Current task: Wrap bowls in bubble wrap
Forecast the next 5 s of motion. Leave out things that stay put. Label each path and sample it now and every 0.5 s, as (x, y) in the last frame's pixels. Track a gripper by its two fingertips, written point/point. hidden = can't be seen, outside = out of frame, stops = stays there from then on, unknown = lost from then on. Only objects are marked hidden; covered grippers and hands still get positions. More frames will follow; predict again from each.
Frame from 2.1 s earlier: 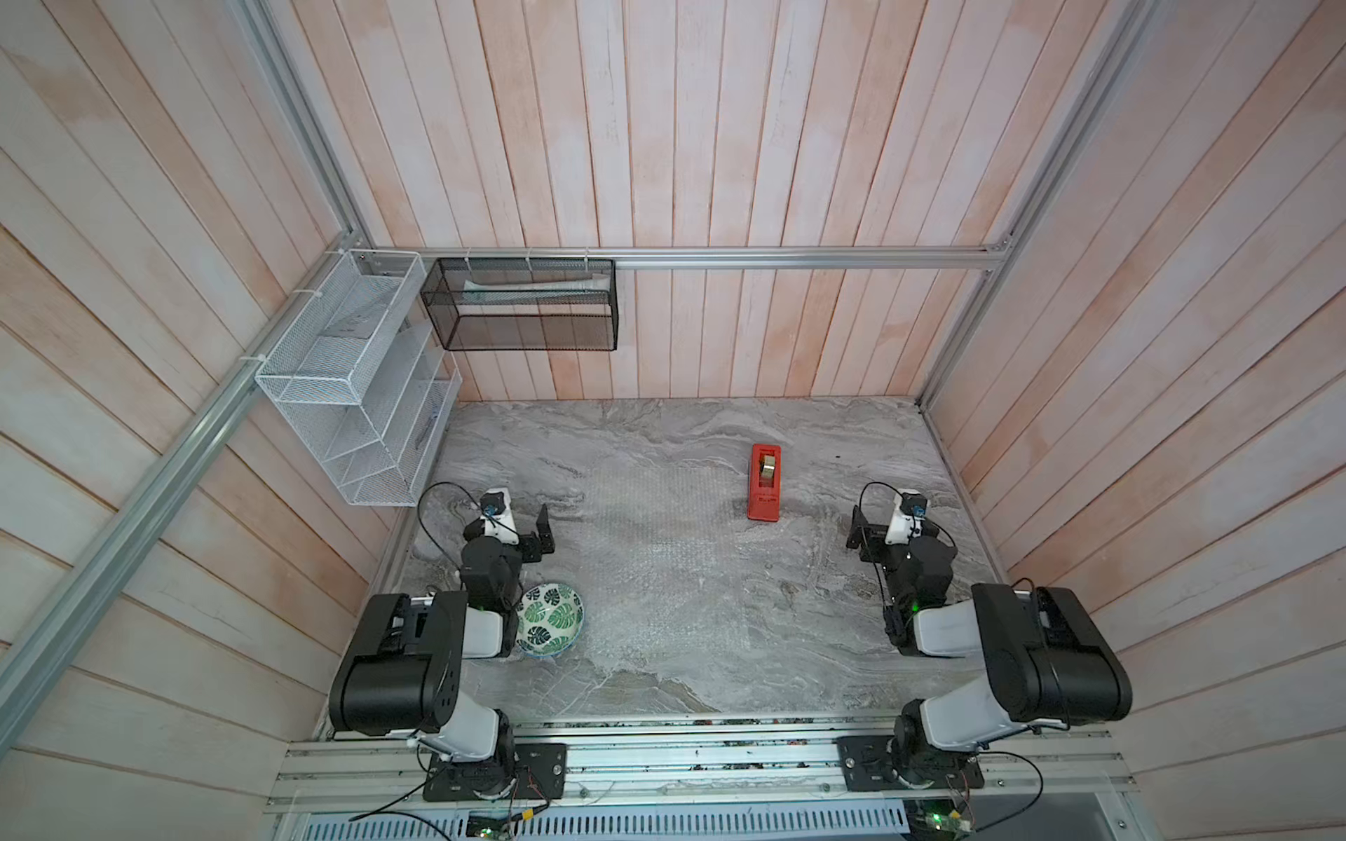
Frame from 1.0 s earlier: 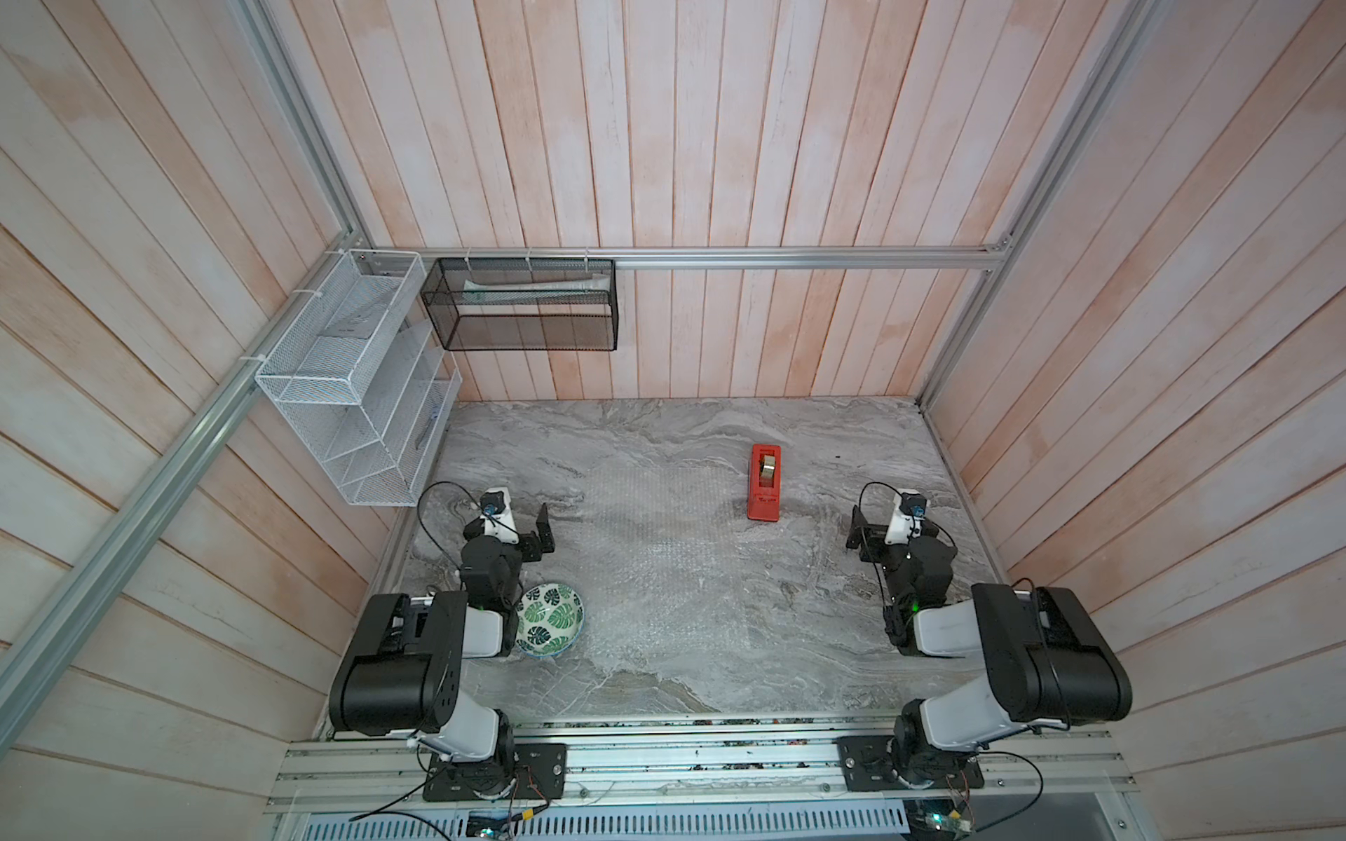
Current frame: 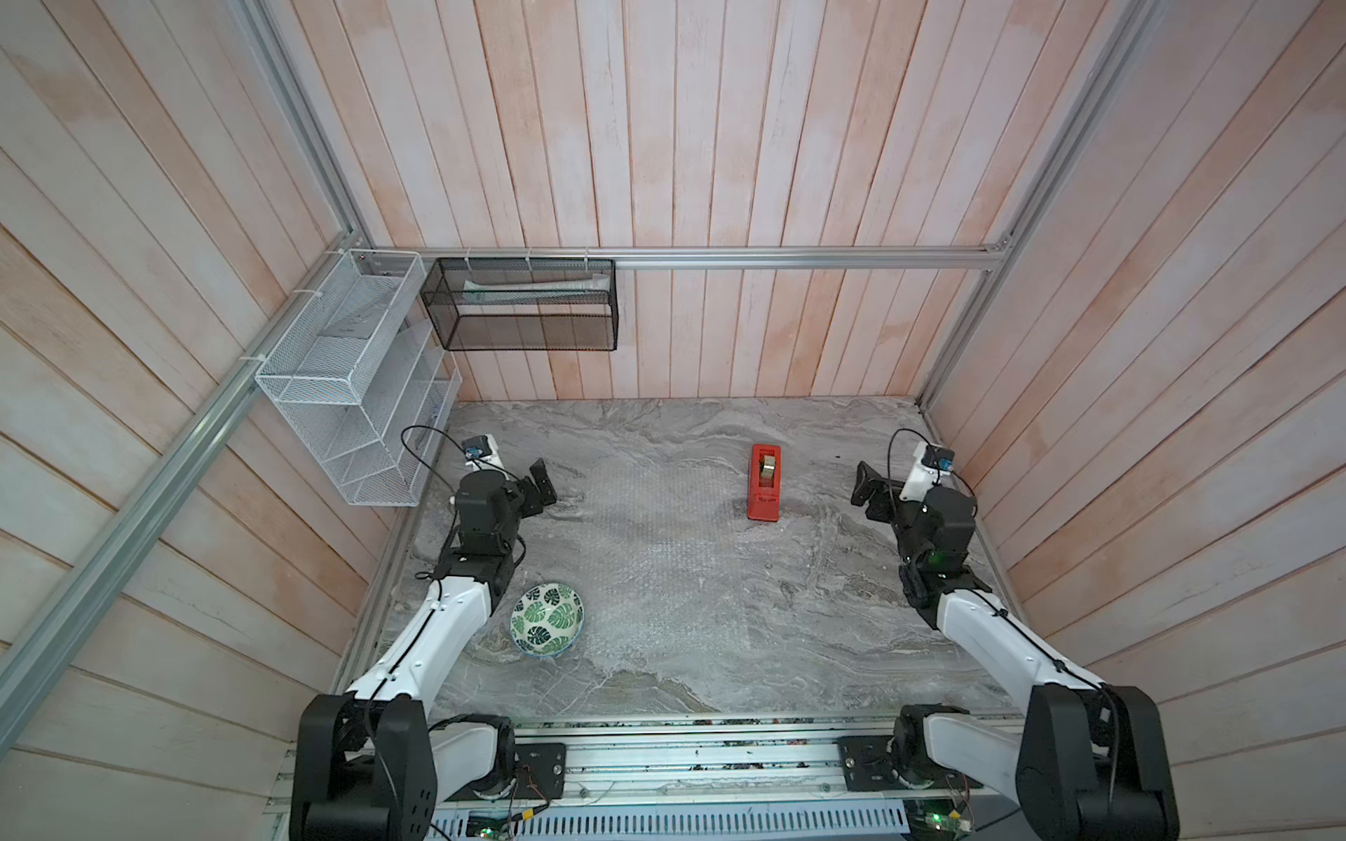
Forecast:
green leaf-patterned bowl: (549, 618) (549, 618) (547, 619) (545, 620) (568, 598) (614, 551) (655, 514) (665, 535) stops
robot's left gripper: (491, 479)/(542, 464) (497, 572)/(539, 537) (494, 581)/(532, 543) (490, 589)/(524, 549) (490, 593)/(524, 553) (489, 586)/(523, 545) (497, 579)/(530, 540) (514, 584)/(548, 547) (531, 583)/(565, 549) (539, 585)/(575, 553) (552, 572)/(589, 543)
robot's right gripper: (862, 464)/(911, 474) (670, 540)/(707, 533) (566, 599)/(600, 587) (566, 615)/(582, 608) (568, 610)/(571, 608) (584, 580)/(586, 579) (684, 513)/(687, 512) (685, 537)/(688, 537) (676, 538)/(678, 538) (671, 536)/(690, 536) (700, 531)/(727, 532)

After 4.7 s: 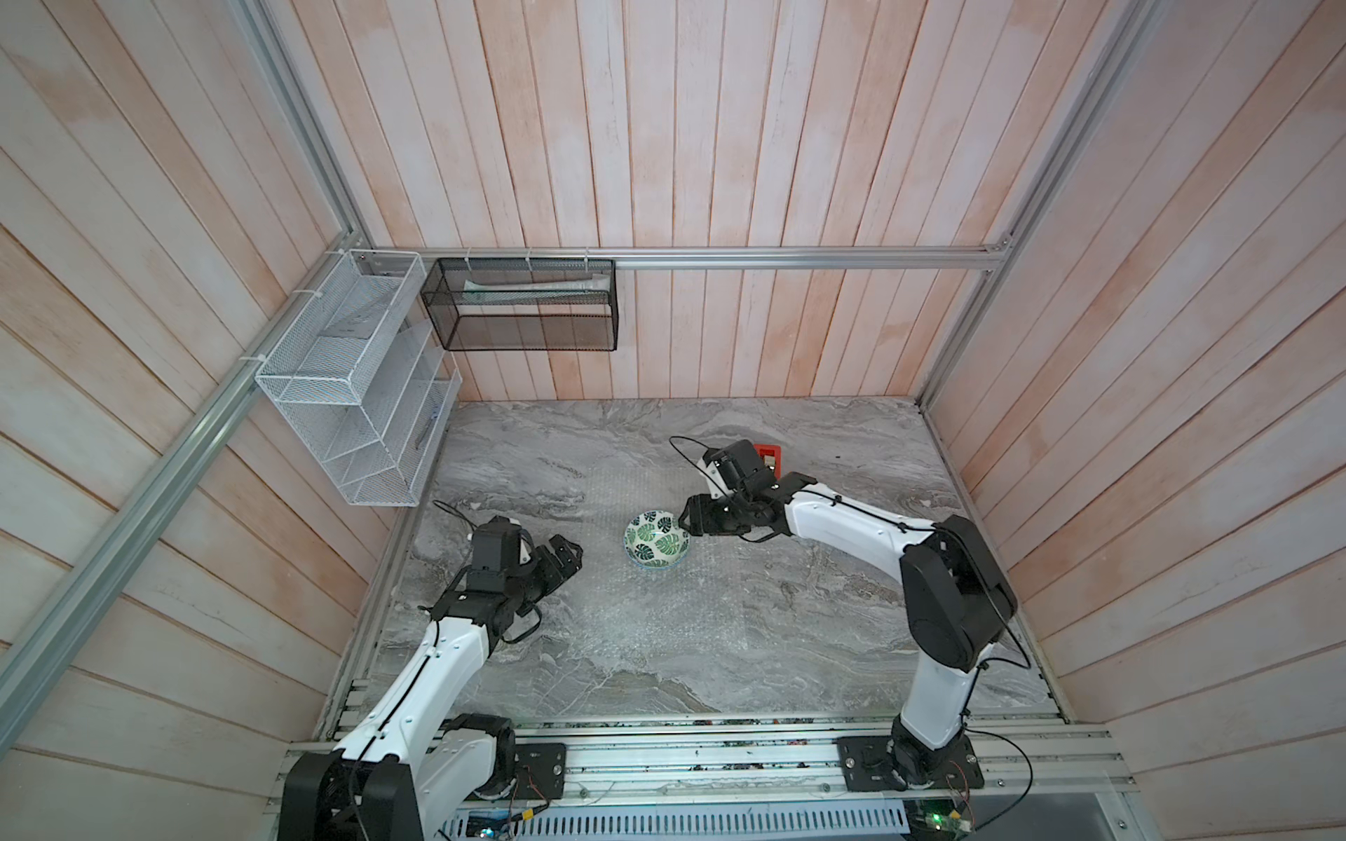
clear bubble wrap sheet: (658, 580) (658, 580) (658, 580) (658, 580) (652, 574) (641, 563) (637, 555) stops
robot's left gripper: (544, 581)/(580, 550) (551, 562)/(590, 534) (562, 556)/(601, 531) (567, 553)/(607, 530) (575, 546)/(615, 528) (592, 544)/(631, 532) (601, 549)/(641, 538) stops
robot's right gripper: (680, 523)/(704, 523) (724, 563)/(753, 568) (727, 624)/(758, 632) (717, 630)/(734, 636) (703, 584)/(705, 585) (664, 529)/(666, 530) (648, 532)/(665, 538) (640, 523)/(659, 530) (637, 520)/(656, 528) (655, 513)/(677, 519) (676, 539)/(699, 545)

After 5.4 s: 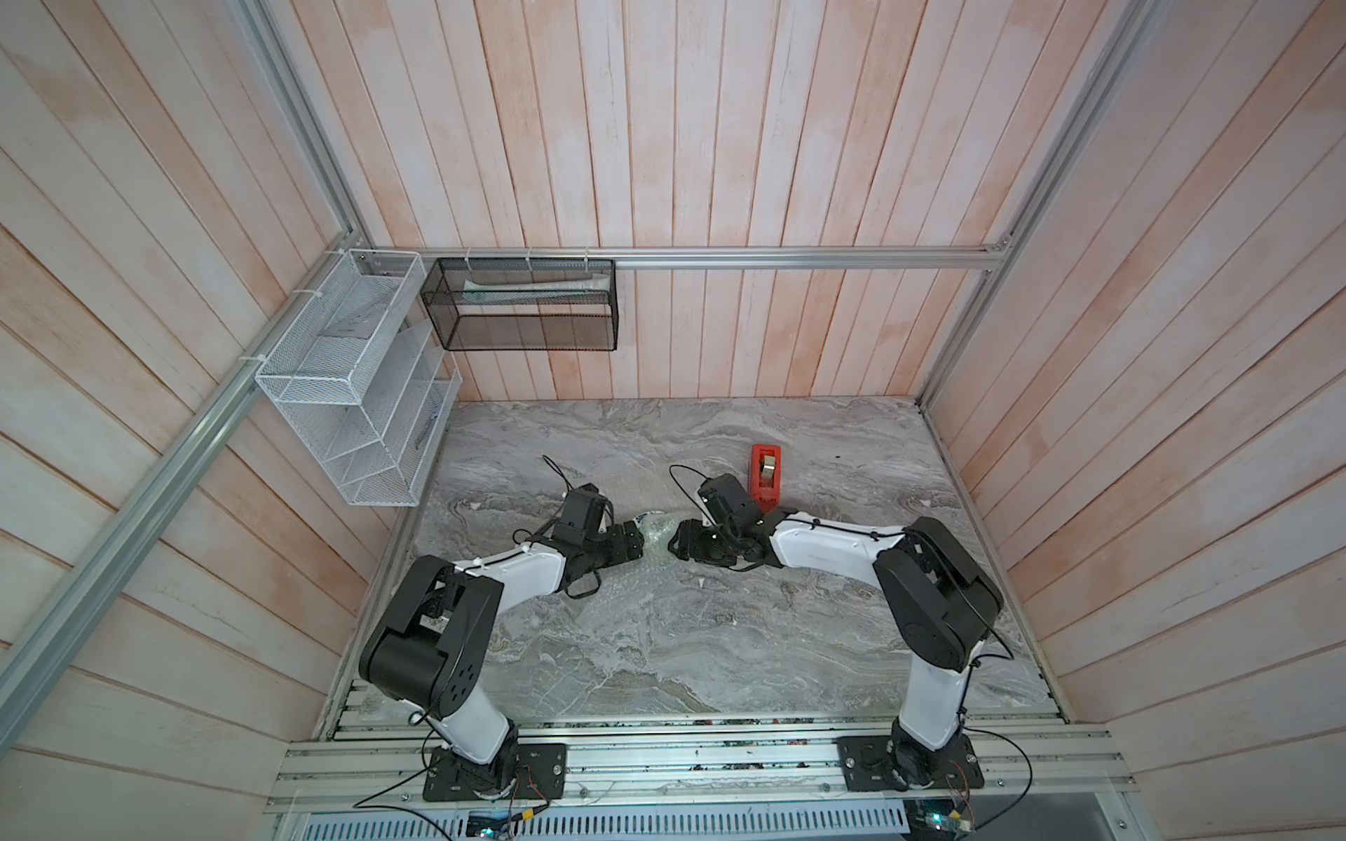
robot's left gripper: (604, 551)/(642, 540) (604, 551)/(641, 540) (562, 534)/(604, 513) (536, 545)/(574, 519) (544, 524)/(578, 502) (567, 522)/(591, 508) (579, 522)/(580, 522) (568, 524)/(568, 523) (601, 503)/(601, 503) (677, 524)/(679, 524) (680, 534)/(681, 534)

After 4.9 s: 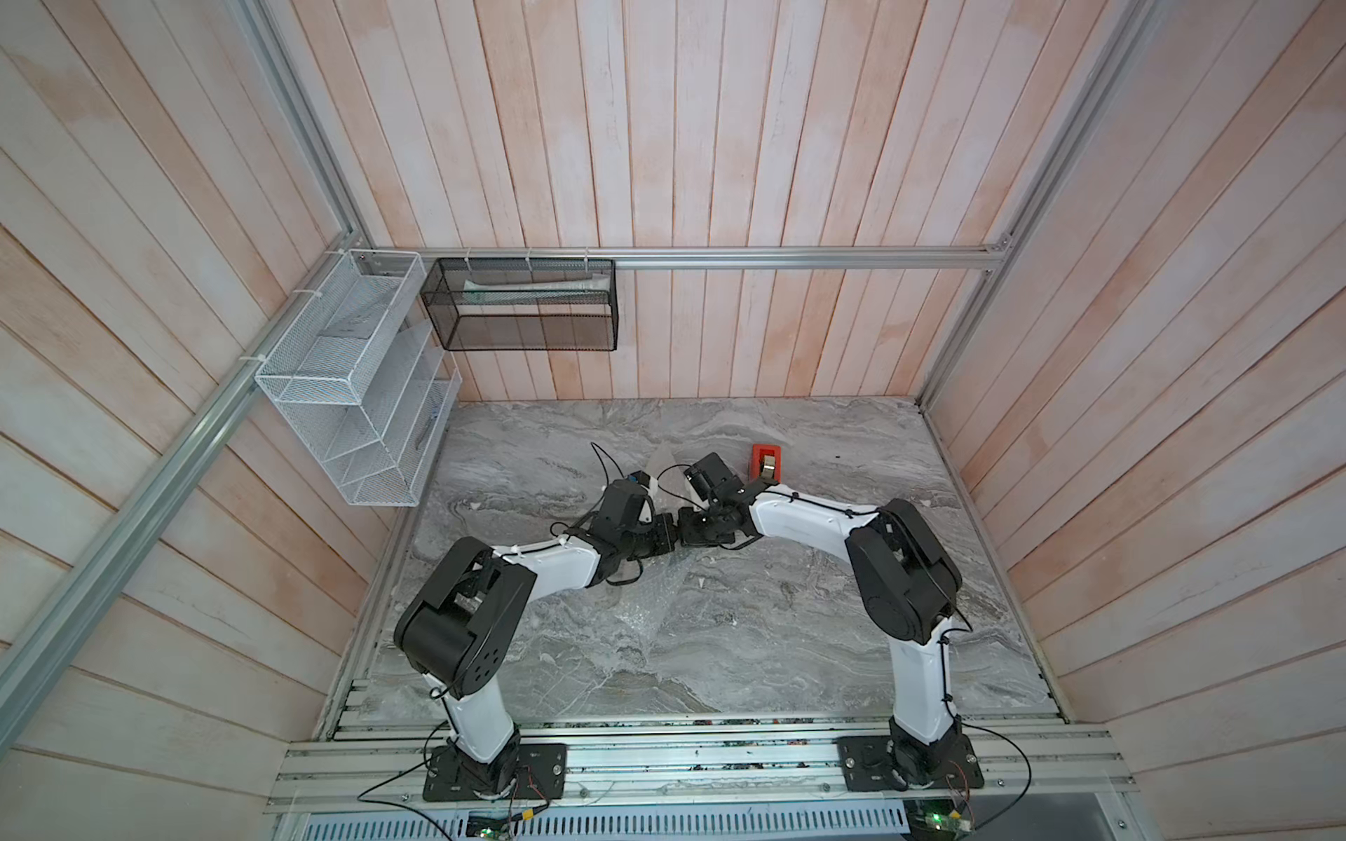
robot's left gripper: (680, 533)/(681, 533) (681, 535)/(682, 535) (682, 536)/(683, 535) (684, 538)/(685, 537) (685, 539)/(686, 538) (657, 524)/(674, 520) (623, 536)/(653, 526) (636, 537)/(663, 529) (611, 545)/(645, 533) (628, 552)/(658, 541) (635, 548)/(649, 541)

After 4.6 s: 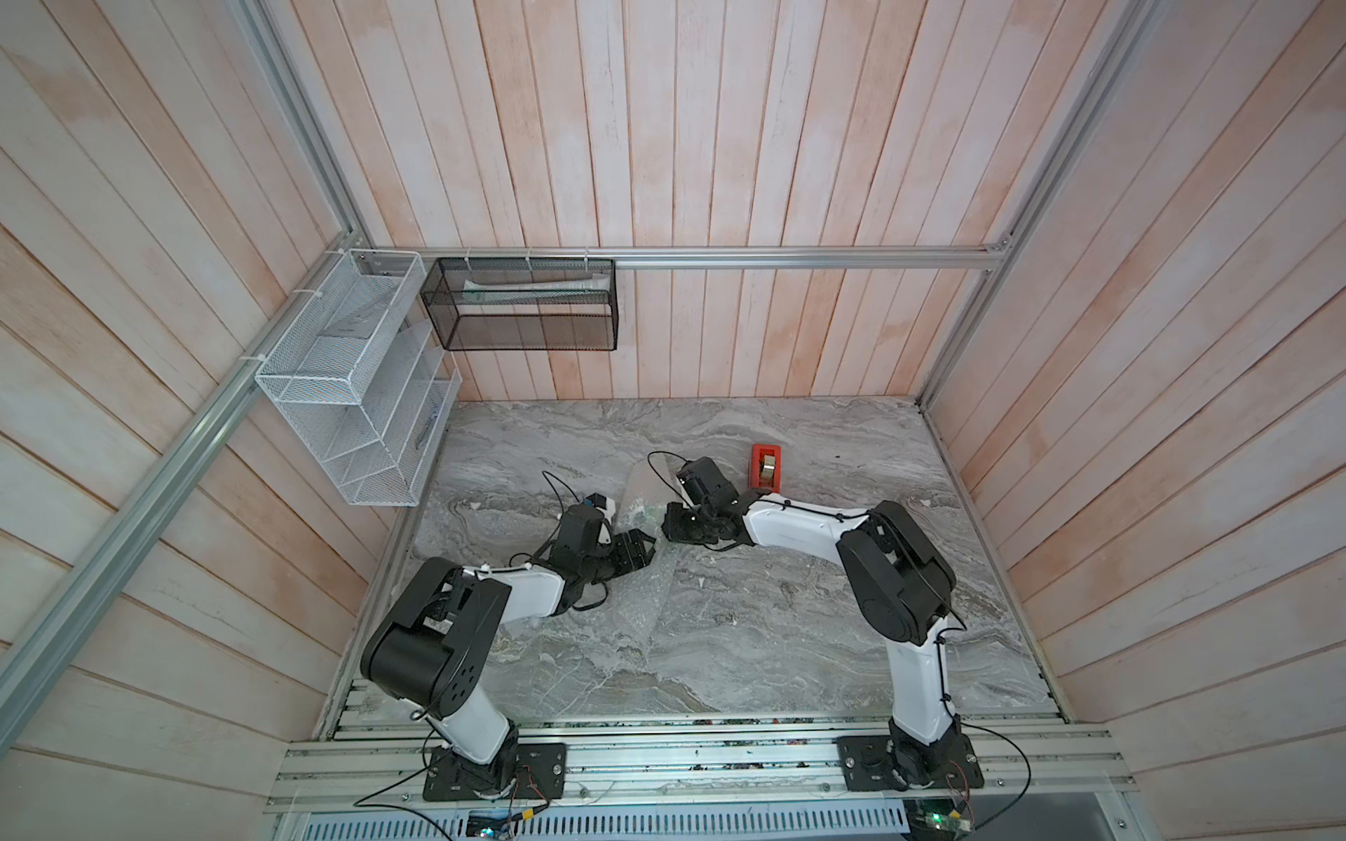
robot's left gripper: (630, 555)/(658, 544) (635, 547)/(647, 541) (636, 544)/(642, 541) (630, 550)/(634, 548) (628, 554)/(632, 552) stops
robot's right gripper: (662, 530)/(670, 531) (661, 531)/(674, 533) (683, 500)/(705, 507) (699, 493)/(720, 507) (675, 504)/(695, 523) (666, 507)/(685, 526) (653, 498)/(665, 511) (651, 502)/(654, 505) (640, 527)/(642, 529) (677, 502)/(687, 509) (685, 480)/(700, 488)

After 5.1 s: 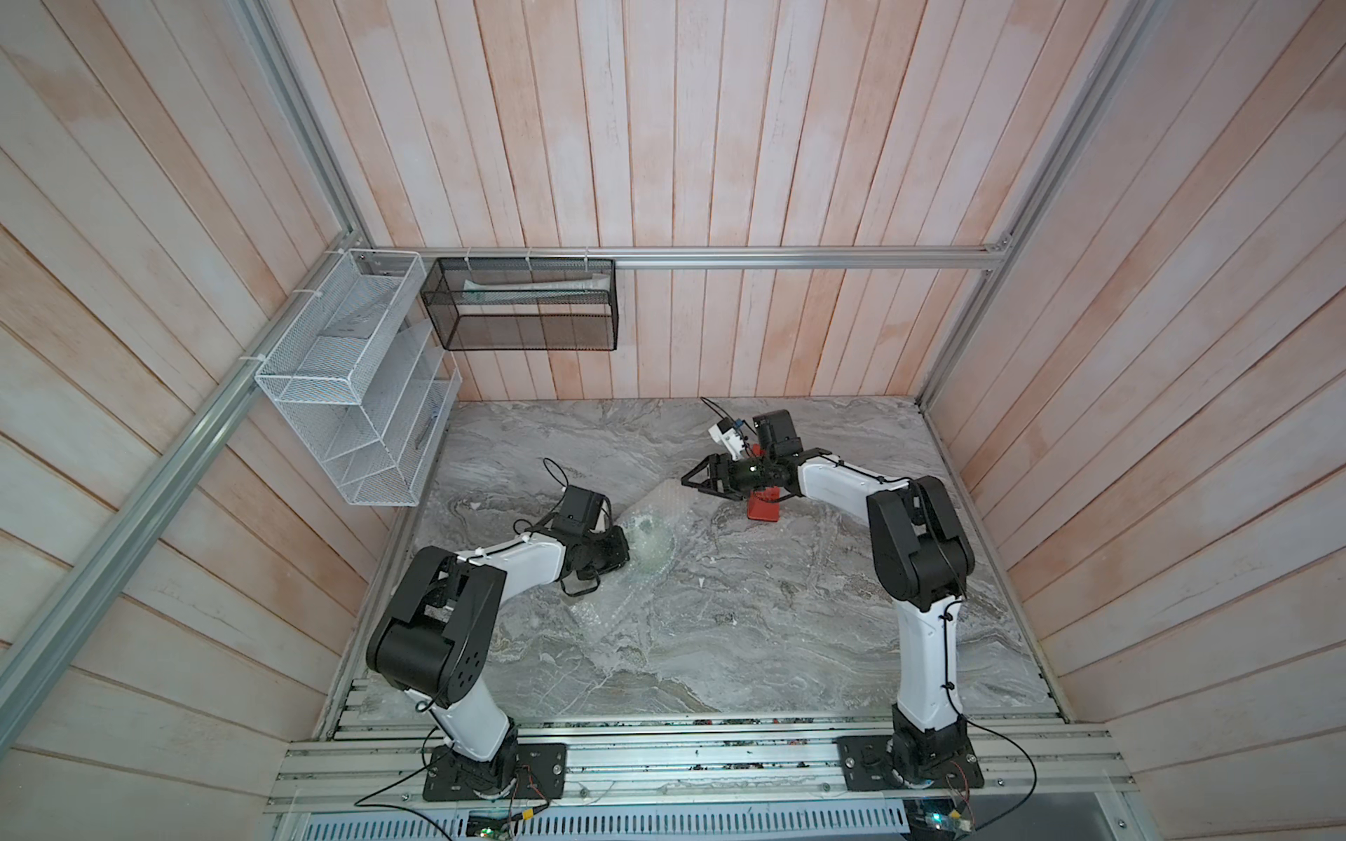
clear bubble wrap sheet: (644, 545) (639, 549) (639, 550) (638, 553) (635, 563) (631, 569) stops
robot's left gripper: (624, 559)/(627, 557) (622, 558)/(625, 557) (621, 559)/(624, 558) (622, 559)/(625, 557) (621, 560)/(624, 558) (625, 558)/(627, 556) (622, 560)/(625, 559) (611, 544)/(627, 533) (602, 525)/(624, 510) (619, 523)/(639, 510) (624, 532)/(639, 523)
robot's right gripper: (682, 482)/(697, 489) (656, 510)/(671, 514) (658, 523)/(661, 525) (651, 519)/(652, 519) (624, 540)/(629, 540) (619, 548)/(624, 549) (629, 542)/(635, 544) stops

